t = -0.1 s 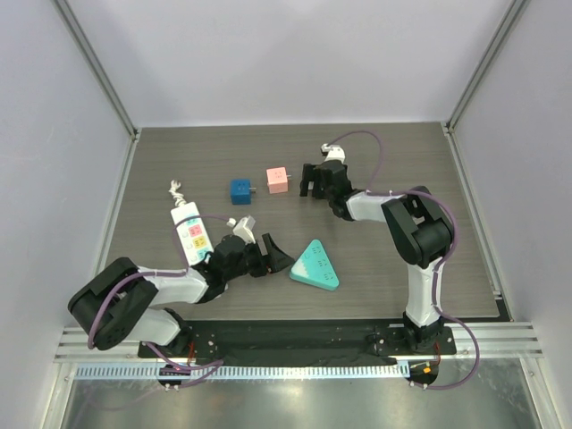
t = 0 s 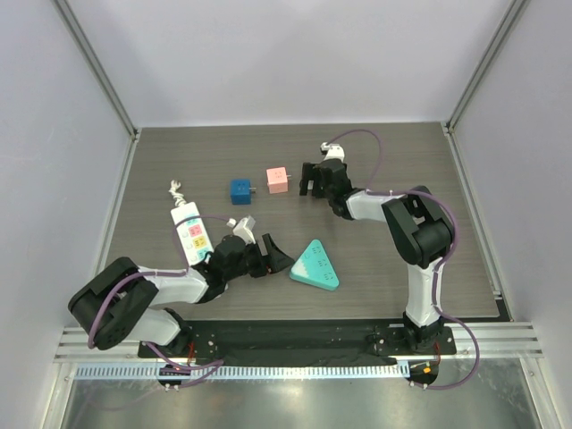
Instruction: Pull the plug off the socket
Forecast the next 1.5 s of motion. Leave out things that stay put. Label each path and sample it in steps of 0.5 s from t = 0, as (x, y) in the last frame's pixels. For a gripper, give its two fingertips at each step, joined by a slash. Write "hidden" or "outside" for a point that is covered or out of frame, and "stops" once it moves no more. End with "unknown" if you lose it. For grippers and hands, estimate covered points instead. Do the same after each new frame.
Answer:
robot's left gripper: (276, 264)/(293, 260) (274, 264)/(294, 259) (270, 255)/(286, 254) (254, 258)/(261, 262)
robot's right gripper: (301, 184)/(326, 184) (311, 179)/(339, 179) (339, 212)/(363, 220) (349, 235)/(359, 244)

